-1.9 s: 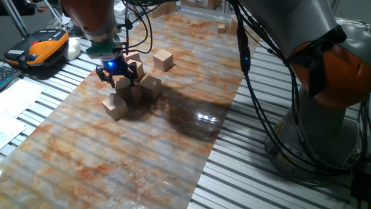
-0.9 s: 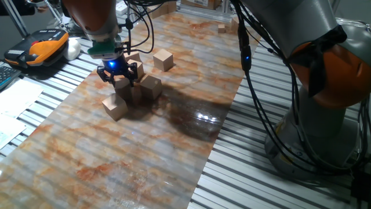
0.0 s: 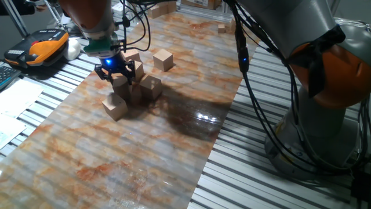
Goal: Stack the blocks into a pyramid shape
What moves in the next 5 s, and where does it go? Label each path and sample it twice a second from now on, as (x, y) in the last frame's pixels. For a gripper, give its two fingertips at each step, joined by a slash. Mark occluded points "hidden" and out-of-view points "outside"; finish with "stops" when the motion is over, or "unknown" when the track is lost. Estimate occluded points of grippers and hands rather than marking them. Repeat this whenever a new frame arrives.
wooden cube block: (122, 87) (121, 85) (121, 83) (121, 82) (121, 81) (121, 80) (122, 78) stops
gripper: (116, 85)/(130, 84) (115, 82)/(129, 82) (115, 78)/(128, 81) (115, 77)/(128, 80) (116, 77)/(128, 80) (116, 76)/(128, 79) (117, 74)/(129, 77) stops

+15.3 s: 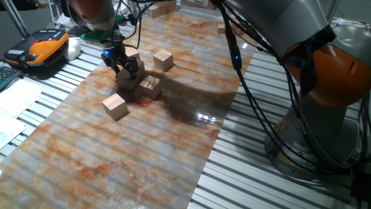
gripper: (120, 75)/(134, 79) (116, 72)/(129, 75) (113, 70)/(127, 73) (112, 68)/(129, 70) (115, 70)/(127, 70) (114, 71)/(127, 71) (113, 73)/(126, 73) (107, 75)/(119, 74) (105, 79)/(113, 77) (104, 83)/(112, 80) (101, 85)/(109, 82)

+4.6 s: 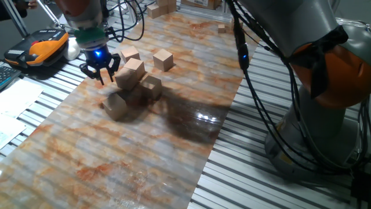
gripper: (104, 83)/(111, 81) (101, 85)/(108, 82) (103, 85)/(107, 84) (106, 88)/(106, 88) (106, 89)/(106, 89) (106, 90)/(106, 90) (106, 90)/(106, 90) (104, 91)/(107, 90) (103, 92)/(107, 90) (100, 94)/(110, 89) (99, 95)/(111, 89)

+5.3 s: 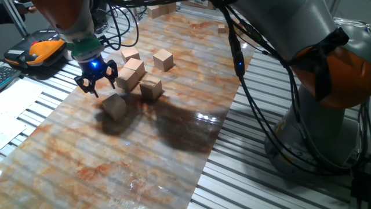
gripper: (98, 96)/(112, 88) (97, 98)/(113, 87) (100, 101)/(116, 90) (102, 103)/(117, 91) (104, 103)/(116, 93) (103, 104)/(118, 92) (104, 104)/(118, 92) (104, 104)/(120, 93) (104, 105)/(120, 94) stops

